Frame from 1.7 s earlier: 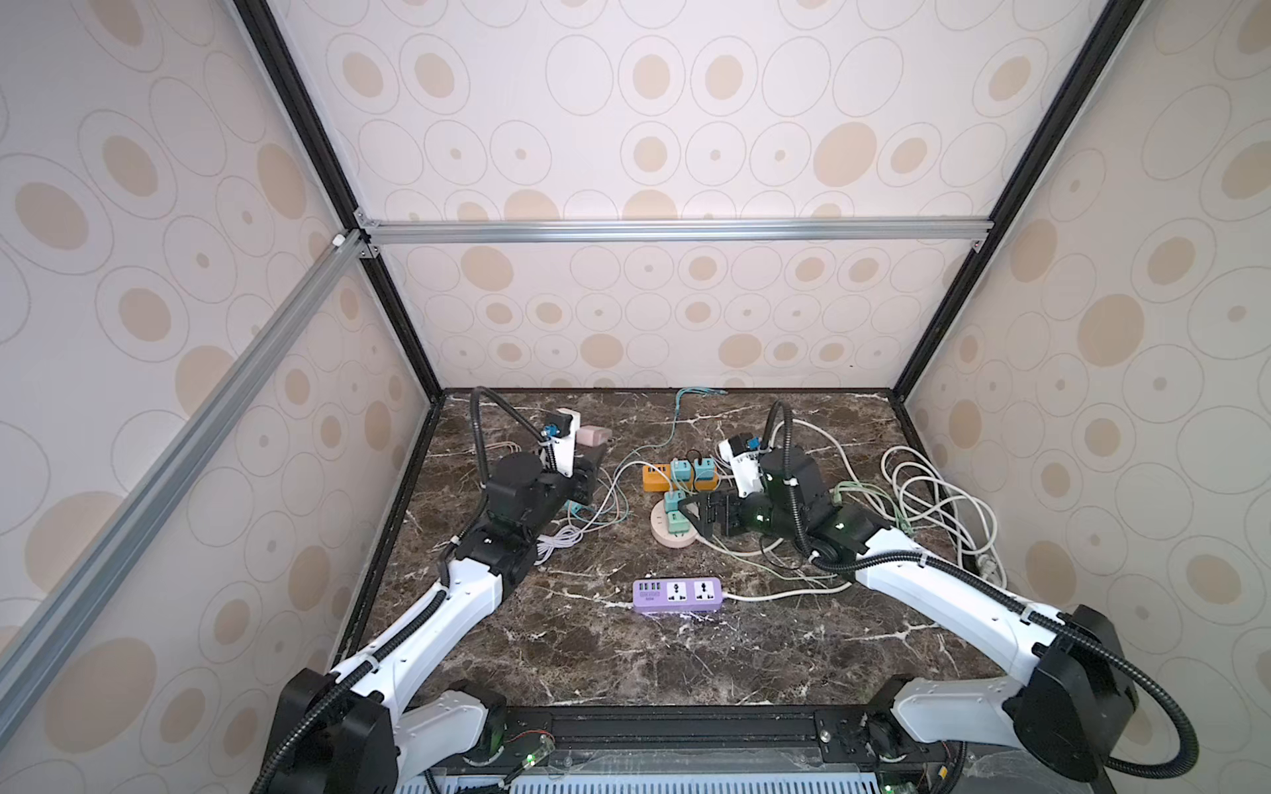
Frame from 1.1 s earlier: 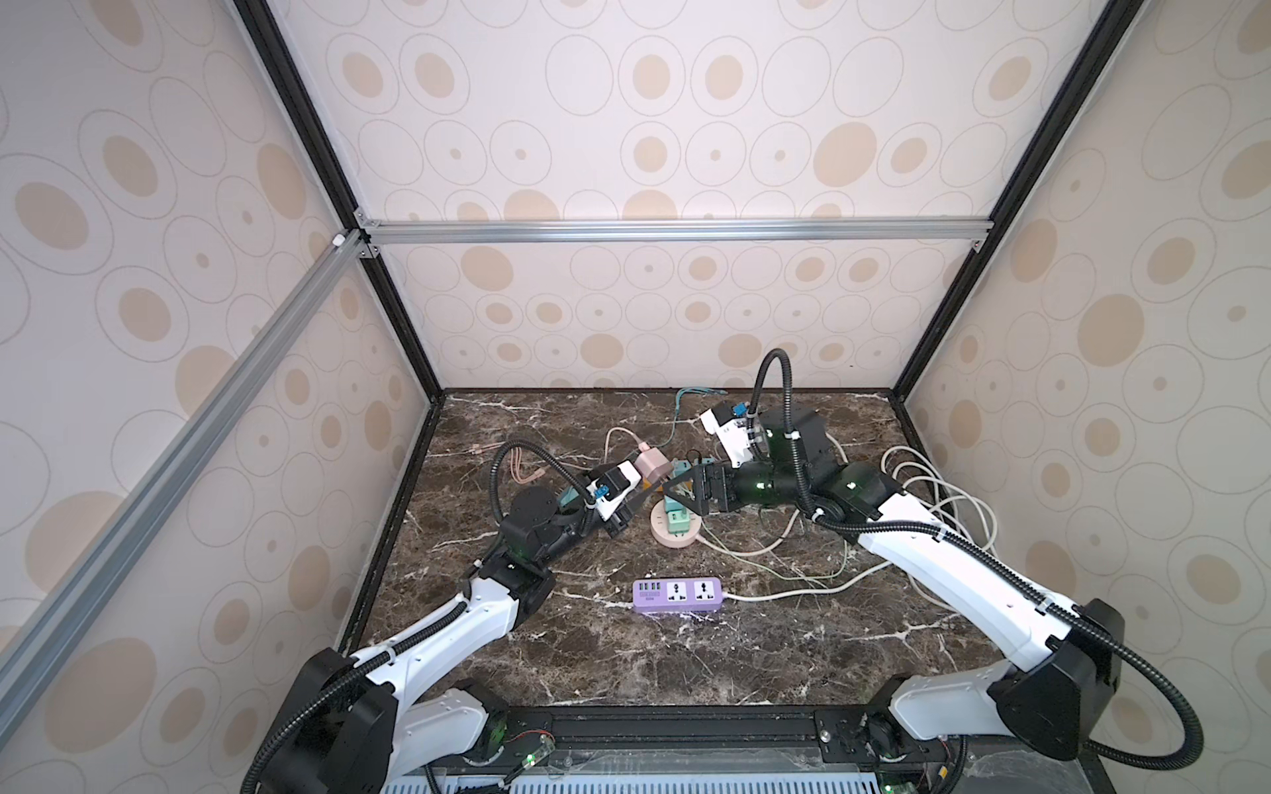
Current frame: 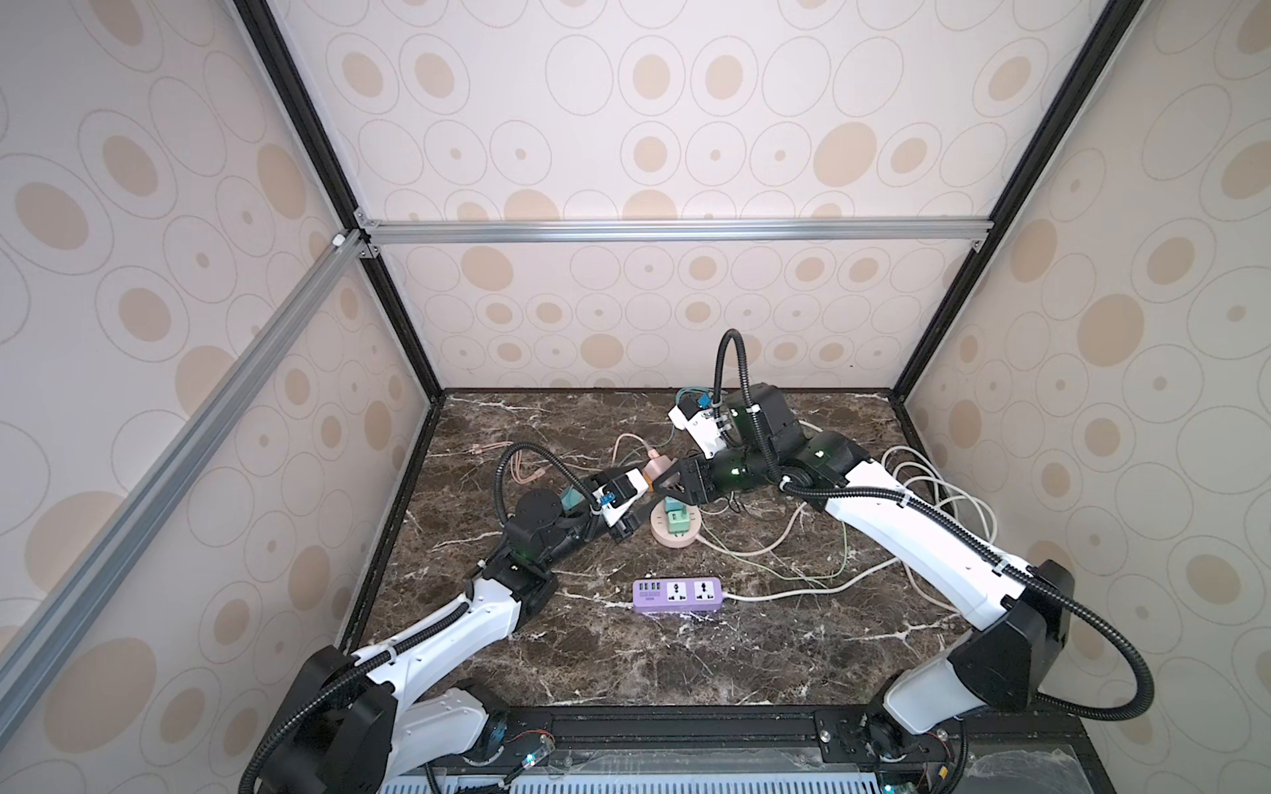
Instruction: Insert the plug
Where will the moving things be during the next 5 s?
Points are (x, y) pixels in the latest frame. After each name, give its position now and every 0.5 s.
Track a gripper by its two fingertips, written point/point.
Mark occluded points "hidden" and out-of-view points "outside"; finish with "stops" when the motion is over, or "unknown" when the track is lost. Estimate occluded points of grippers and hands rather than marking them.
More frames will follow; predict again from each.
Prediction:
pink plug: (657, 468) (659, 471) (659, 476) (655, 481) (631, 440) (586, 358) (549, 290) (543, 287) (539, 293) (542, 304) (570, 312)
robot's left gripper: (652, 467)/(670, 495) (609, 436)/(655, 472) (613, 440)/(648, 458) (633, 477)/(654, 491) (644, 478)/(649, 481) (573, 366)/(584, 368) (537, 281)/(551, 284) (529, 276)/(544, 280) (527, 289)/(542, 292) (529, 299)/(544, 302) (553, 307)/(567, 312)
robot's right gripper: (654, 482)/(668, 476) (678, 491)/(691, 473) (667, 493)/(677, 470) (656, 499)/(665, 474) (647, 497)/(656, 473) (631, 504)/(664, 454) (580, 520)/(606, 476) (521, 517)/(549, 484) (523, 479)/(546, 460) (544, 457)/(545, 457) (589, 359)/(590, 358)

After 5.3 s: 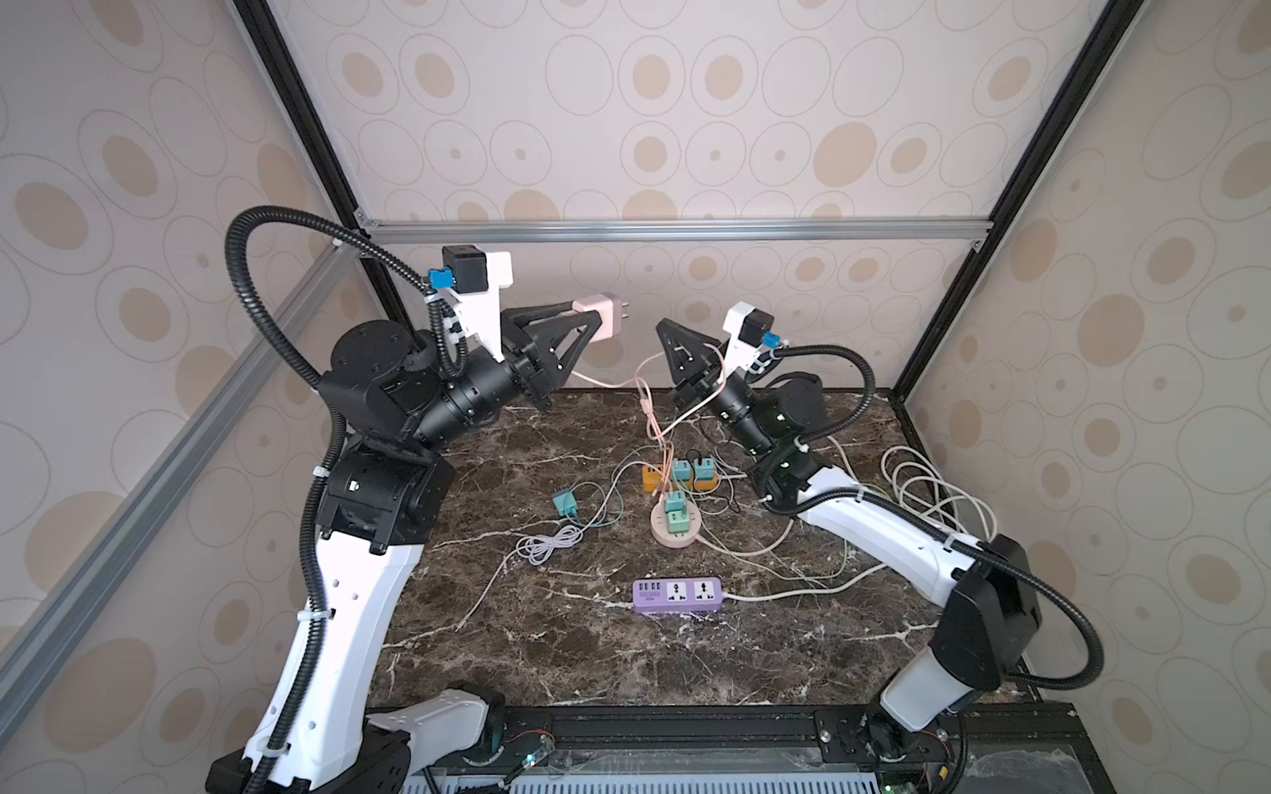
pink plug: (598, 316) (707, 373) (773, 440) (808, 455) (811, 437) (809, 495) (757, 546) hidden hidden hidden hidden
robot's left gripper: (586, 310)/(597, 317) (701, 366)/(710, 375) (806, 437)/(813, 446) (801, 448)/(809, 453) (806, 393)/(815, 397) (807, 490)/(812, 500) (757, 544)/(758, 556) (727, 554)/(728, 566) (714, 572)/(715, 584) (712, 583)/(712, 595) (715, 585)/(715, 597)
robot's right gripper: (661, 325)/(661, 325) (788, 369)/(789, 369) (927, 424)/(932, 424) (861, 544)/(919, 560) (867, 558)/(923, 585) (868, 512)/(920, 540) (853, 511)/(904, 536) (847, 513)/(897, 536) stops

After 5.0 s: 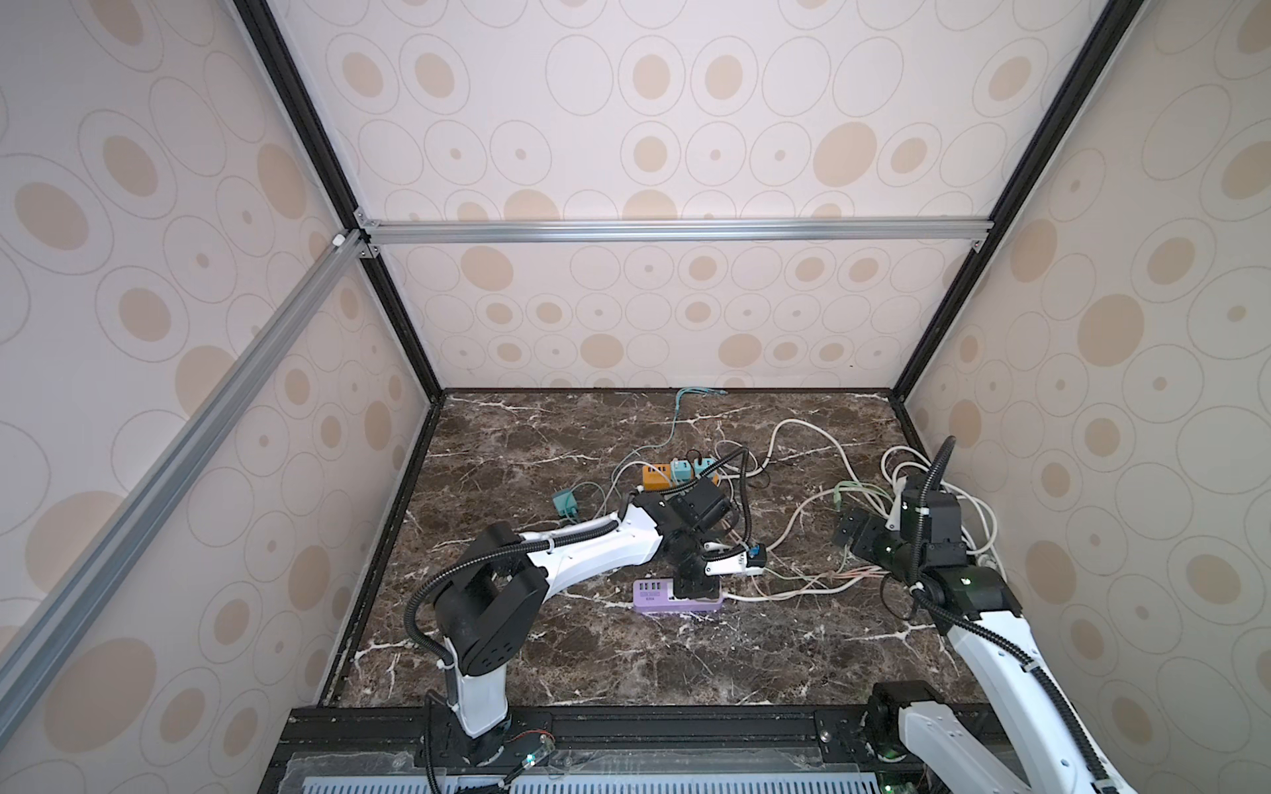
robot's left gripper: (715, 585)/(715, 597) (710, 588)/(711, 600) (712, 591)/(713, 603) (707, 591)/(708, 603) (706, 589)/(707, 600) (705, 590)/(706, 601) (707, 581)/(708, 598) (690, 532)/(699, 587) (623, 469)/(667, 504) (535, 480)/(585, 479) (528, 501)/(572, 497)
robot's right gripper: (842, 514)/(891, 537) (839, 515)/(889, 537) (838, 515)/(887, 537) (767, 529)/(807, 524) (726, 567)/(733, 563) (711, 574)/(716, 572) (716, 577)/(722, 574) (727, 563)/(754, 560) (762, 540)/(777, 543) (807, 549)/(832, 556) (795, 539)/(848, 550)

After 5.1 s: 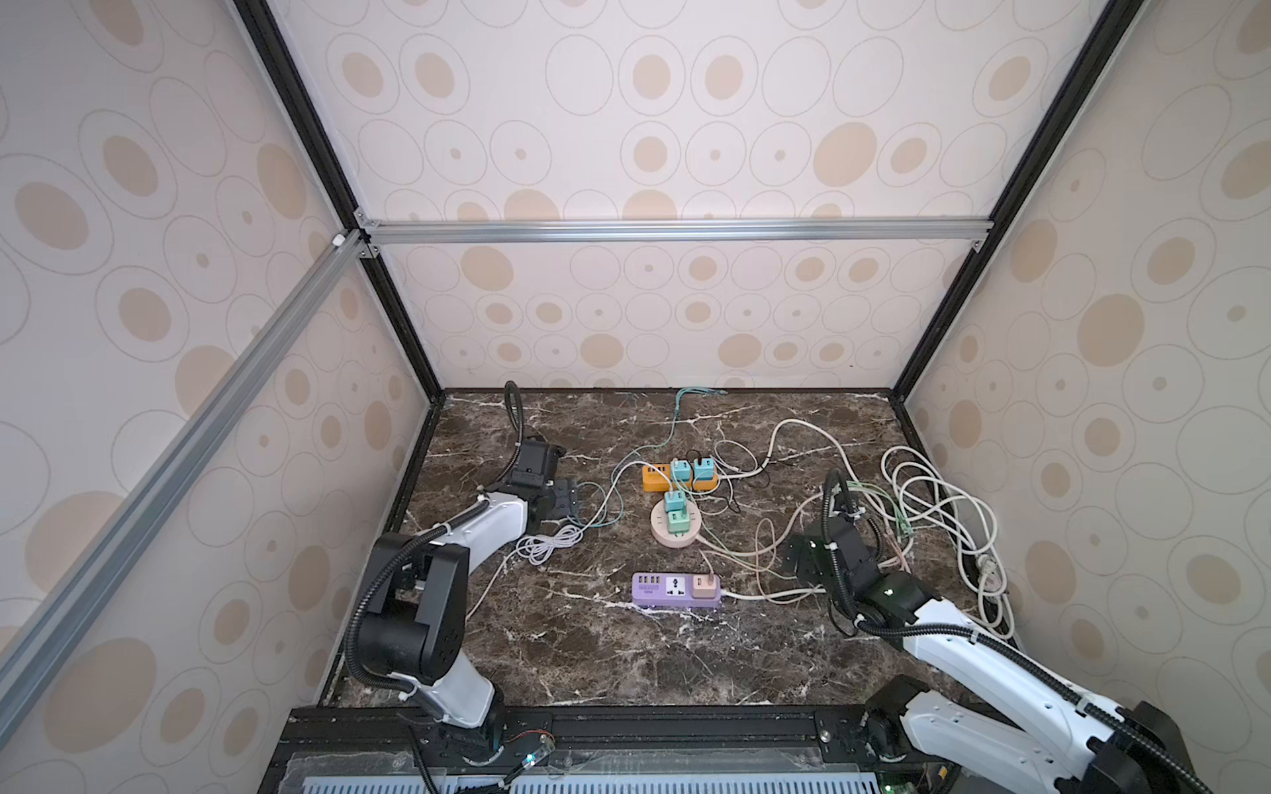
teal plug: (566, 504) (564, 506) (565, 513) (565, 521) (566, 526) hidden hidden hidden hidden (558, 463) (569, 480)
robot's left gripper: (529, 499)/(569, 494) (535, 487)/(571, 480) (543, 499)/(572, 493) (549, 506)/(566, 502) (551, 511)/(580, 511) (544, 505)/(569, 505) (516, 505)/(542, 497) (542, 476)/(563, 463) (547, 461)/(564, 446) stops
robot's right gripper: (794, 537)/(847, 548) (790, 535)/(842, 546) (789, 534)/(841, 545) (777, 539)/(828, 547) (769, 535)/(819, 541) (768, 534)/(818, 541) (733, 533)/(779, 528) (625, 537)/(661, 512) (556, 511)/(581, 496) (549, 469)/(572, 460) (551, 459)/(563, 453)

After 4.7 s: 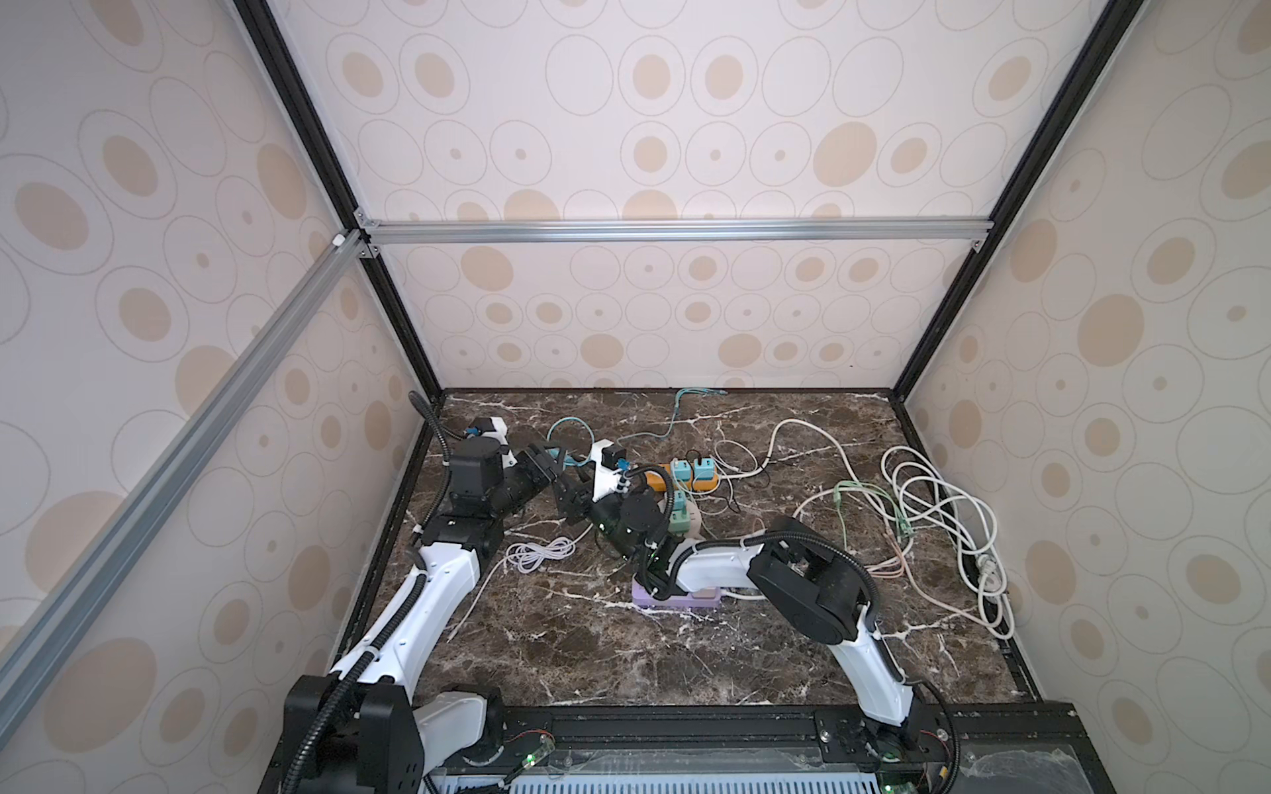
teal plug: (558, 463) (576, 491) (598, 526) (638, 588) (641, 586) (641, 586) (643, 586) (646, 584) (658, 577) (673, 575) (674, 563)
robot's left gripper: (546, 462)/(563, 447) (547, 464)/(563, 448) (503, 438)/(548, 425) (609, 492)/(643, 494) (608, 540)/(641, 538) (583, 535)/(623, 538) (583, 559)/(621, 565) (599, 546)/(609, 548) (541, 499)/(542, 499) (507, 453)/(508, 453) (377, 467)/(378, 466)
robot's right gripper: (551, 464)/(572, 454) (551, 458)/(560, 453) (597, 539)/(601, 526) (641, 593)/(639, 579) (649, 595)/(646, 581) (650, 595)/(647, 581) (658, 597)/(654, 583) (659, 595)/(656, 581) (660, 577)/(658, 562) (680, 582)/(678, 568) (680, 567)/(680, 553)

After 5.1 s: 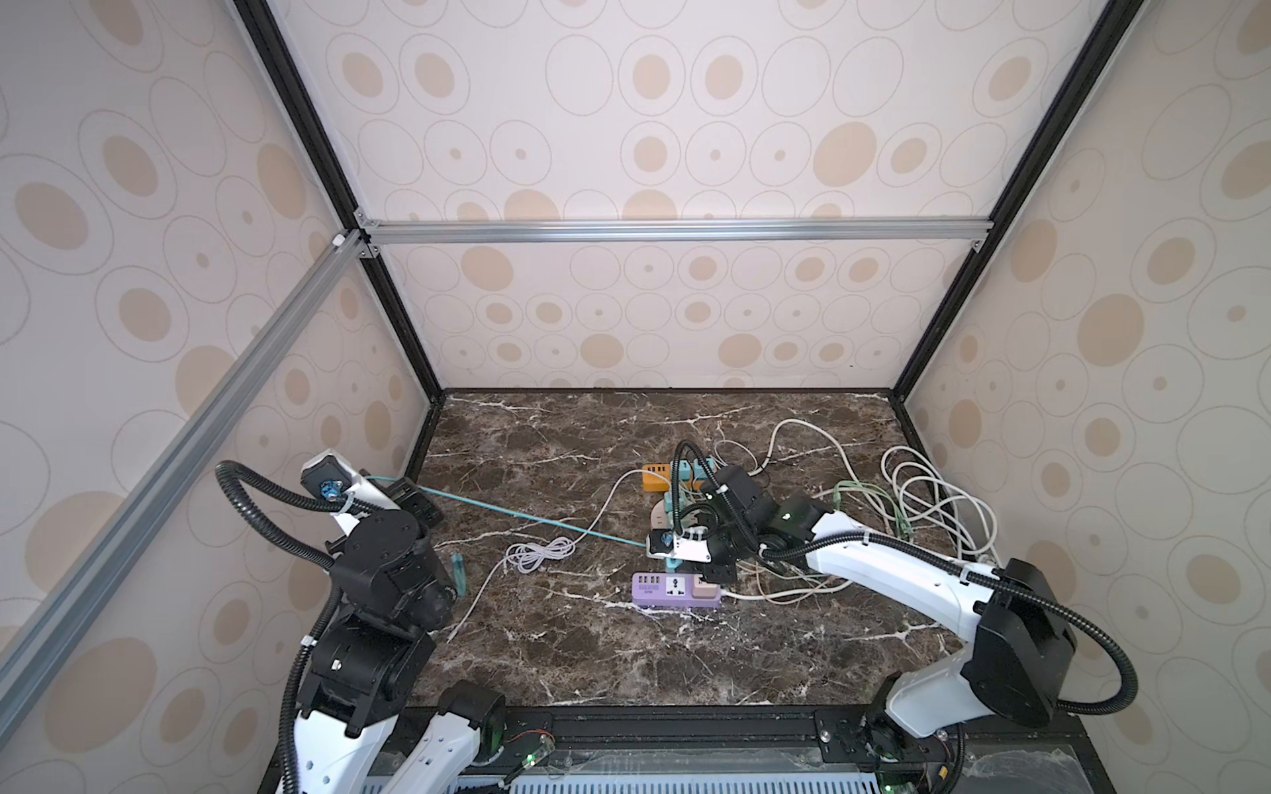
robot's left gripper: (361, 474)/(363, 473) (461, 468)/(462, 467) (471, 470)/(472, 469) (466, 468)/(467, 468) (467, 469)/(468, 468) (469, 471)/(470, 470) (472, 471)/(473, 470) stops

